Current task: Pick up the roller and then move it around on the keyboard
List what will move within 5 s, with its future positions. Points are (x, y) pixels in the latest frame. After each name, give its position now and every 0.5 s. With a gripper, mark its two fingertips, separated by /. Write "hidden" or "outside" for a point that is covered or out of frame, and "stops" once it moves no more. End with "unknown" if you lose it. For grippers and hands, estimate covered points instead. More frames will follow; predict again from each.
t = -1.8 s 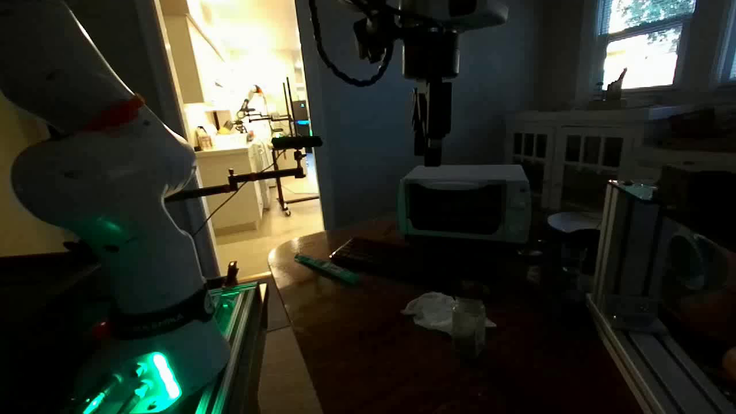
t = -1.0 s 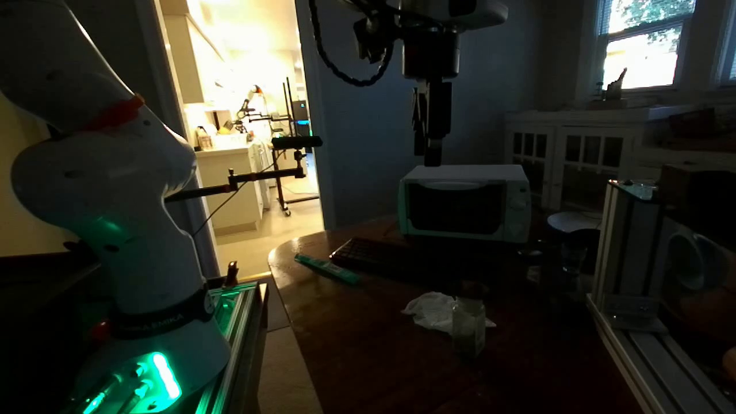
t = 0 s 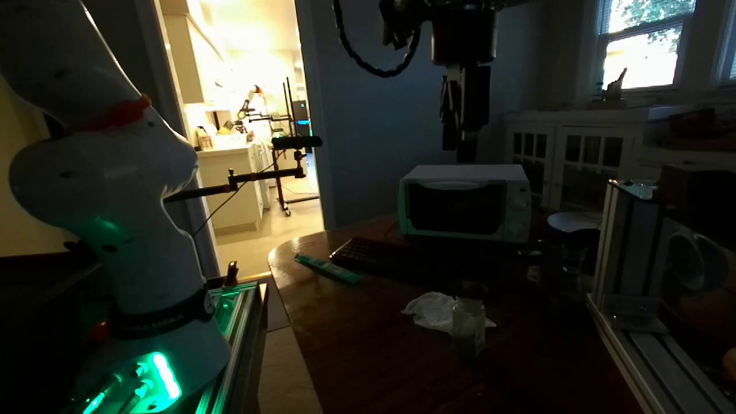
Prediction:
gripper: (466, 162)/(450, 151) (571, 154)/(531, 144) outside/(642, 153) outside/(718, 165) outside/(734, 166) outside outside outside outside outside outside

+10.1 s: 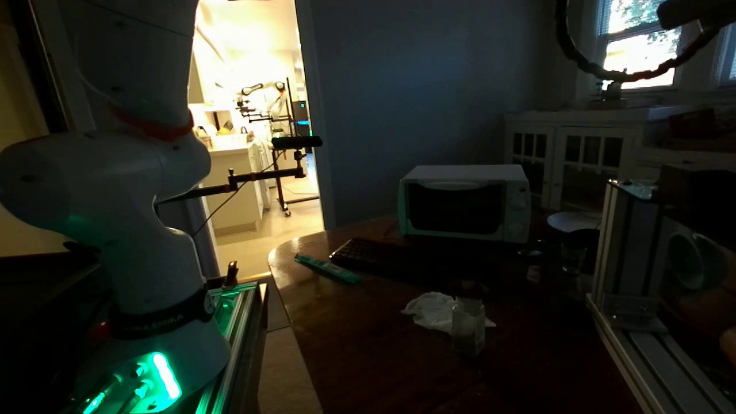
lint roller: (731, 344) (700, 301) (597, 233) (518, 198) (469, 188) (458, 190) (450, 192) (442, 196) (429, 204) (424, 207) (419, 211)
gripper: outside outside (638, 168)/(615, 159) (511, 132)/(512, 130) (453, 150)/(461, 148) (448, 152)/(456, 150) (448, 152)/(456, 150) (436, 161)/(446, 159) (425, 175)/(435, 173) (420, 180)/(428, 177) (419, 186)/(428, 182)

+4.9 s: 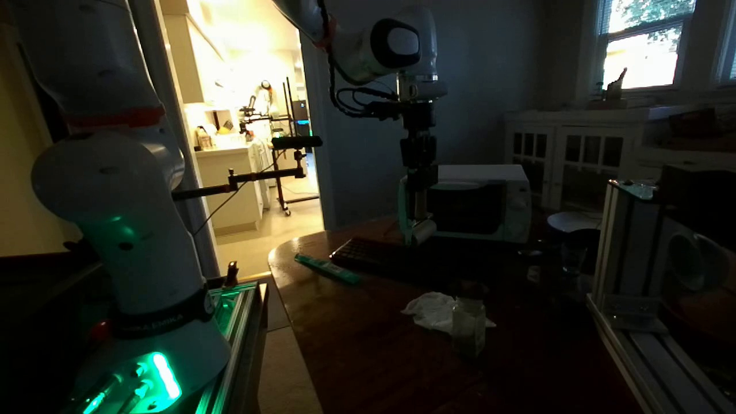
lint roller: (420, 209) (418, 215) (416, 220) (415, 228) (414, 235) (410, 236) (401, 235) (384, 233) (367, 229) (355, 228) (354, 230)
gripper: (418, 184)/(427, 181) (417, 191)/(428, 186) (411, 198)/(422, 193) (409, 204)/(421, 199) (410, 213)/(421, 206) (406, 212)/(418, 205) (398, 211)/(410, 204) (382, 209)/(393, 202) (365, 206)/(375, 200) (354, 204)/(364, 197) (352, 210)/(363, 203)

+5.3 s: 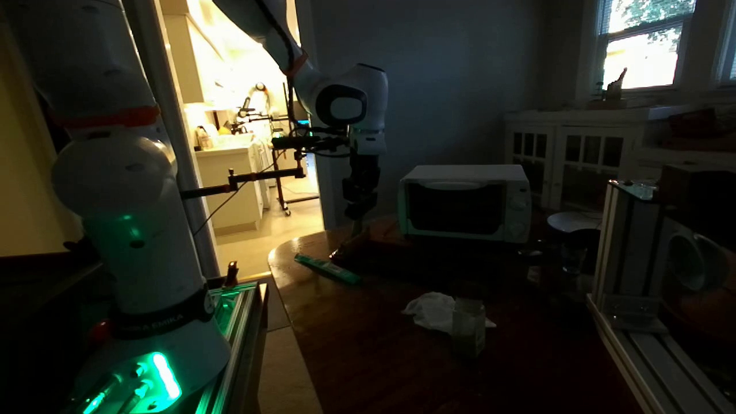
lint roller: (355, 231) (366, 236) (381, 240) (396, 245) (412, 247) (411, 246) (394, 242) (374, 236) (357, 232) stops
gripper: (355, 211)/(365, 204) (364, 213)/(375, 206) (379, 218)/(391, 210) (394, 221)/(406, 213) (413, 224)/(424, 216) (412, 223)/(423, 214) (396, 216)/(406, 208) (374, 214)/(383, 206) (358, 207)/(368, 200) (352, 207)/(362, 200) (353, 212)/(364, 205)

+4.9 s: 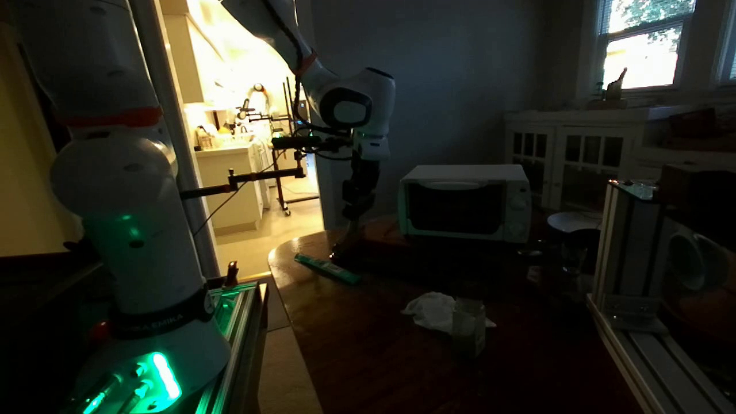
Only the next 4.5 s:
lint roller: (352, 233) (363, 235) (377, 238) (396, 242) (412, 246) (423, 243) (408, 217) (416, 209) (439, 220) (469, 260)
gripper: (352, 211)/(363, 204) (359, 213)/(370, 206) (376, 216)/(388, 209) (395, 219)/(407, 213) (411, 224)/(424, 216) (420, 223)/(433, 215) (404, 192)/(419, 186) (405, 173)/(418, 170) (430, 171)/(441, 167) (462, 203)/(466, 189)

